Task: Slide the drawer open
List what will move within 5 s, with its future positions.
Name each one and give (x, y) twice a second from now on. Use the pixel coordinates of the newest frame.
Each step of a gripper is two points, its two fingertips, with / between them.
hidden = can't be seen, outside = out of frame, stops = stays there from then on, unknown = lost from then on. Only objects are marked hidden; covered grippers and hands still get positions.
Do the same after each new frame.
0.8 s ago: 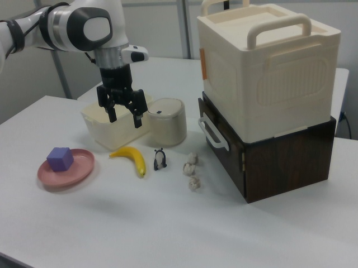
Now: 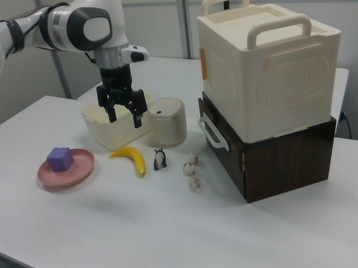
wooden drawer with white handle: (256, 137) (256, 137) (256, 137) (256, 137) (256, 137) (256, 137) (253, 138) (233, 141) (208, 144) (204, 145) (201, 146)
gripper: (138, 127)/(115, 122) (146, 124)/(123, 119) (181, 118)/(154, 123) (205, 127)/(183, 136) (208, 132)/(190, 141) (211, 134)/(194, 142) (213, 135)/(198, 142) (196, 137)/(185, 142) (160, 148)/(148, 153) (149, 133)/(121, 135) (135, 133)/(111, 130)

